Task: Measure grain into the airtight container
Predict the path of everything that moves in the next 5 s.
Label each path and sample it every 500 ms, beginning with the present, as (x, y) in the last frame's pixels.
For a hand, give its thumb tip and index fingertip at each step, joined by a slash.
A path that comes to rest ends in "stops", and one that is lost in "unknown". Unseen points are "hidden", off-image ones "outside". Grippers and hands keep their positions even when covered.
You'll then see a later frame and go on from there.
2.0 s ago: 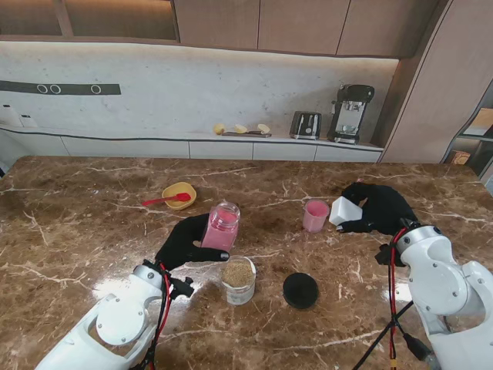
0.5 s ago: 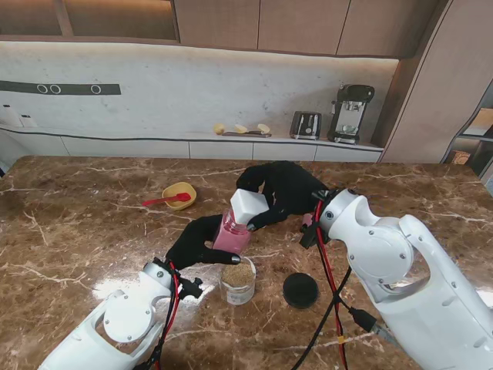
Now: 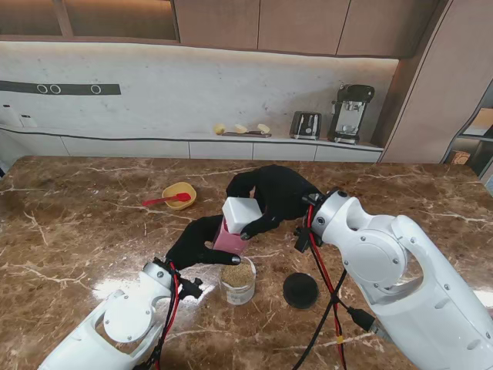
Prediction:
white square lid: (243, 216) (240, 215) (238, 215) (236, 214) (235, 215) (235, 216) (234, 215) (234, 212) stops
right hand: (242, 235)/(229, 195) (237, 235)/(227, 194) (233, 235)/(226, 193) (229, 234)/(225, 193) (230, 235)/(224, 195) (231, 236)/(222, 196) (230, 235)/(220, 194) (226, 234)/(220, 192) (222, 233)/(219, 190) (220, 233)/(217, 193) (221, 232)/(216, 195)

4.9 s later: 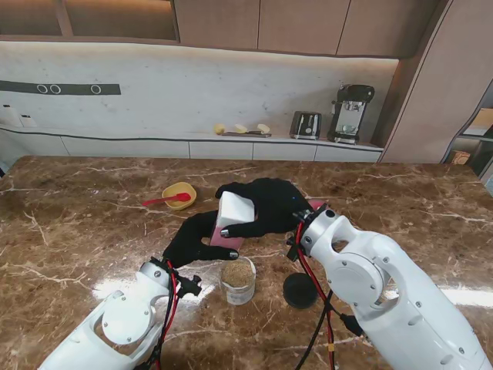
right hand: (222, 232)/(216, 195) (220, 231)/(214, 195) (220, 230)/(215, 195) (219, 230)/(215, 193) (220, 230)/(216, 189) (223, 224)/(217, 180) (224, 229)/(216, 187) (224, 227)/(218, 193) (227, 226)/(219, 191) (234, 221)/(223, 179) (258, 210)/(224, 185)

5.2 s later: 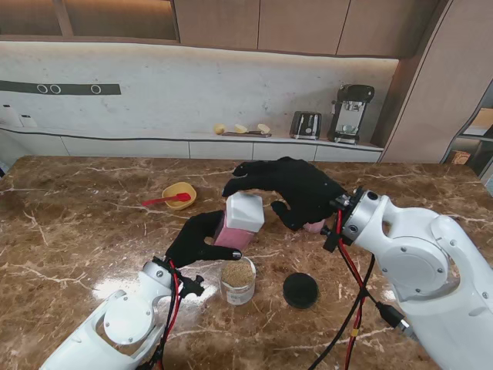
right hand: (273, 204)/(223, 194) (265, 210)/(217, 203) (260, 214)/(218, 212) (252, 225)/(217, 204) (240, 231)/(227, 197) (233, 232)/(227, 190) (227, 228)/(221, 184) (228, 224)/(216, 182) (251, 213)/(213, 197) (262, 210)/(211, 216) (251, 226)/(210, 215)

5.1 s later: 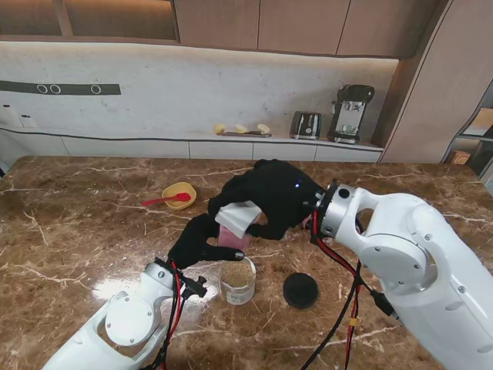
right hand: (249, 229)/(210, 214) (220, 237)/(213, 197) (247, 219)/(206, 201) (261, 207)/(209, 211) (256, 216)/(210, 220) (243, 230)/(207, 215) (222, 238)/(213, 202) (211, 234)/(209, 193) (220, 240)/(207, 191) (216, 236)/(211, 193) (206, 230)/(215, 193)

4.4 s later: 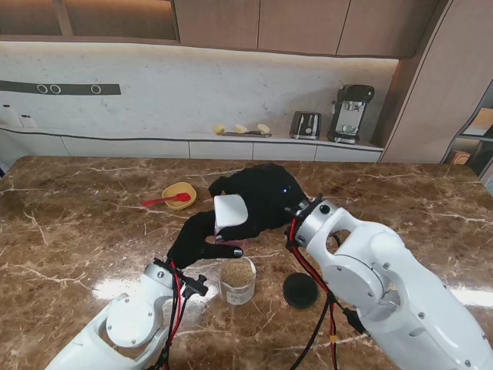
right hand: (216, 237)/(211, 193) (207, 231)/(215, 193) (215, 227)/(213, 195) (240, 225)/(206, 199) (254, 225)/(204, 213) (243, 227)/(207, 217) (228, 233)/(209, 207) (215, 232)/(209, 197) (214, 239)/(210, 194) (218, 245)/(211, 199) (224, 246)/(215, 202)

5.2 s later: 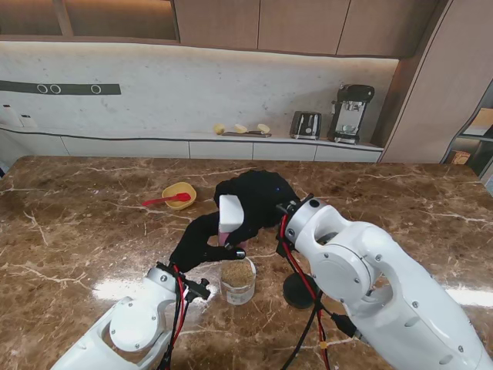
clear square bottle with pink contents: (233, 228) (279, 219) (324, 210) (359, 217) (366, 224) (363, 227) stops
white square lid: (236, 214) (282, 200) (329, 186) (363, 195) (372, 205) (371, 210) stops
left hand: (244, 254)/(234, 212) (229, 246)/(227, 207) (214, 239)/(219, 202) (209, 241)/(214, 206) (209, 243)/(213, 209) (210, 241)/(213, 209) (211, 242)/(214, 210) (212, 243)/(216, 212) (211, 252)/(217, 217) (208, 272)/(218, 229) (207, 291)/(220, 241)
right hand: (226, 246)/(216, 202) (270, 229)/(267, 187) (314, 213)/(317, 173) (344, 216)/(354, 183) (352, 221)/(363, 193) (351, 223)/(360, 199) (350, 223)/(357, 201) (348, 216)/(357, 190) (336, 219)/(347, 187) (309, 253)/(318, 215) (288, 284)/(294, 241)

